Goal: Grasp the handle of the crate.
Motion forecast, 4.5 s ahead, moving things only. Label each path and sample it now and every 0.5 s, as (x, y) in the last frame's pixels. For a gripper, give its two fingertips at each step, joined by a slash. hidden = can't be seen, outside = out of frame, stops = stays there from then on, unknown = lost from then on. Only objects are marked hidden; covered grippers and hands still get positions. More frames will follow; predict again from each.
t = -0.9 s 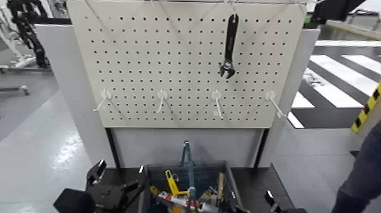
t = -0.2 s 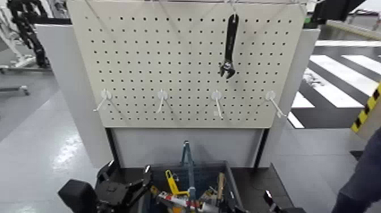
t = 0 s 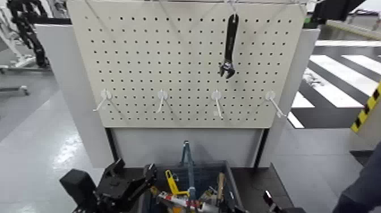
gray tool crate with blue handle: (189, 192) (189, 192) (189, 192) (189, 192) (189, 192) (189, 192) (189, 192) (192, 195) (196, 199) (199, 202)
left gripper: (121, 160)/(153, 165) (141, 162)/(160, 158) (160, 168)/(174, 158) (177, 172)/(183, 158) (182, 167)/(187, 153) (187, 164)/(191, 156) (191, 162)/(195, 158) (196, 167)/(200, 165) (201, 174)/(205, 173) (207, 181)/(210, 180)

